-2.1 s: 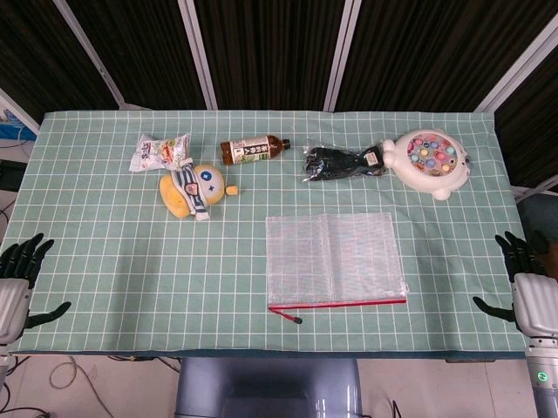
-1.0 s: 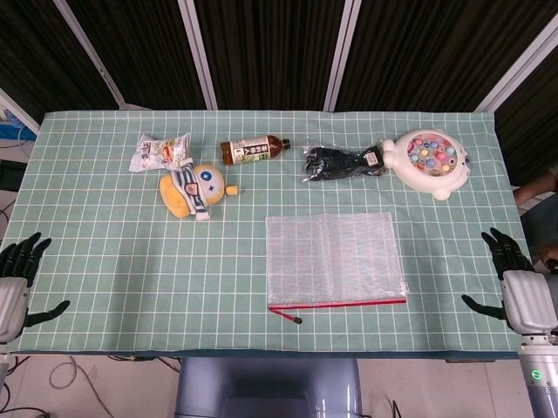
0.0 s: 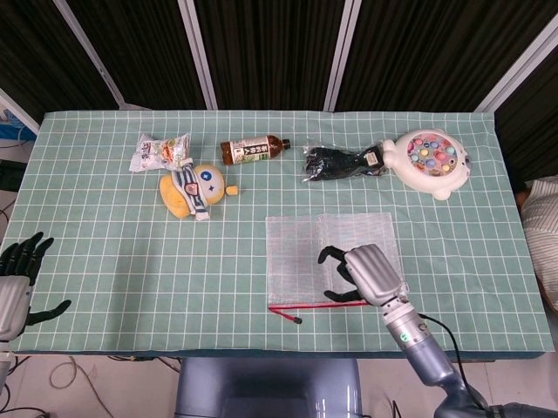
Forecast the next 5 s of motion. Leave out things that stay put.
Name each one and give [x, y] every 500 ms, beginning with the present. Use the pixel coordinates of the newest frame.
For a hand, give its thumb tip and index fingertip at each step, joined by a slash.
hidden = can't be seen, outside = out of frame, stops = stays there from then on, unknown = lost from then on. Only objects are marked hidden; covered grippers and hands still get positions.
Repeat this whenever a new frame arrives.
left robot hand: [71, 301]/[53, 239] [72, 301]/[55, 238] [73, 301]/[56, 238] [73, 301]/[57, 238] [73, 301]/[57, 238] [73, 300]/[57, 238] [73, 300]/[57, 238] [73, 300]/[57, 238] [74, 300]/[58, 237] [90, 286]/[83, 226] [139, 262]/[148, 219]
right robot hand: [324, 293]/[319, 262] [296, 314]/[292, 291] [291, 321]/[288, 306] [294, 322]/[293, 310] [293, 323]/[293, 314] [292, 322]/[292, 315] [292, 319]/[293, 314] [291, 316]/[292, 312] [290, 307]/[291, 302] [286, 293]/[286, 288] [278, 289]/[277, 284]

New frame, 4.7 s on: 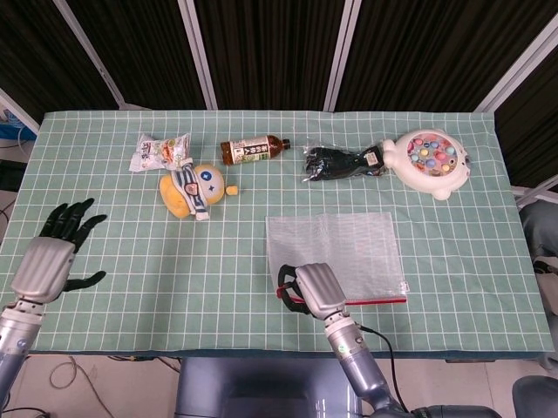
clear mesh pouch with red zipper: [336, 259] [333, 258] [330, 256] [330, 256] [330, 256] [330, 256] [331, 256] [331, 256] [332, 255] [331, 254] [325, 253]
left robot hand: [106, 273]/[106, 216] [162, 255]/[175, 221] [213, 269]/[230, 241] [236, 276]/[252, 255] [253, 280]/[265, 265] [265, 284]/[272, 266] [273, 280]/[280, 265] [276, 276]/[282, 266] [277, 274]/[283, 265] [278, 271]/[284, 264] [277, 262]/[281, 257]
right robot hand: [282, 291]/[282, 286] [275, 287]/[275, 282] [269, 281]/[269, 276] [271, 278]/[271, 273] [272, 277]/[273, 272] [275, 276]/[276, 272] [279, 274]/[279, 270] [280, 274]/[280, 269] [284, 272]/[284, 267] [289, 270]/[289, 264] [295, 268]/[295, 263]

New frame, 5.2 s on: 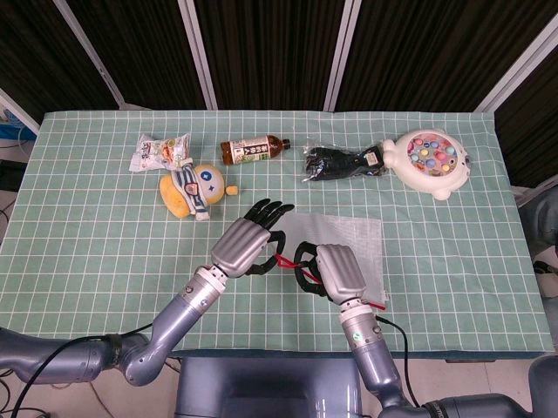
clear mesh pouch with red zipper: [323, 253] [311, 246] [295, 234] [288, 227] [291, 224] [297, 219] [301, 209] [301, 204] [303, 215] [307, 269] [304, 273]
left robot hand: [276, 258]/[279, 253] [278, 251]/[281, 246] [282, 246]/[284, 241] [277, 233]/[280, 228] [268, 220]/[271, 215] [254, 209]/[255, 204] [238, 197]/[239, 192] [229, 190]/[231, 185] [230, 194]/[232, 184] [235, 218]/[241, 180] [202, 234]/[209, 180]
right robot hand: [296, 268]/[297, 263] [298, 269]/[299, 264] [305, 264]/[305, 259] [322, 256]/[322, 251] [346, 245]/[346, 240] [372, 235]/[372, 230] [389, 225]/[389, 220] [402, 218]/[402, 214] [407, 217]/[409, 208] [405, 220]/[416, 185] [401, 237]/[426, 179]

